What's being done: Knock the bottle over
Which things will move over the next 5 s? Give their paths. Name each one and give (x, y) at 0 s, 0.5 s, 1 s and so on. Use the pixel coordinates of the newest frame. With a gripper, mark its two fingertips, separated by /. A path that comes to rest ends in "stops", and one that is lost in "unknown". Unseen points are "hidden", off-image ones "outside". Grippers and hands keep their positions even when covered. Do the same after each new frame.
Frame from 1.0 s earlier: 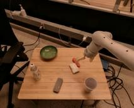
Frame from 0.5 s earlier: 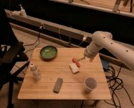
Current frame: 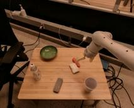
robot's right gripper: (78, 62)/(90, 62) (78, 62)/(90, 62) (78, 62)/(90, 62) (78, 62)/(90, 62) (78, 62)/(90, 62) (75, 63)/(80, 62) (71, 63)/(76, 63) (66, 65)/(71, 64) (64, 66)/(69, 65) (60, 66)/(65, 64) (55, 68)/(60, 66)

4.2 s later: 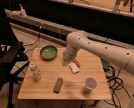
robot's right gripper: (61, 66)/(66, 65) (59, 66)/(64, 65) (56, 67)/(60, 65) (52, 68)/(57, 66) (50, 68)/(55, 66) (44, 67)/(49, 65) (41, 69)/(46, 66) (37, 69)/(42, 66) (37, 68)/(42, 66) (36, 69)/(41, 67) (39, 68)/(40, 68)

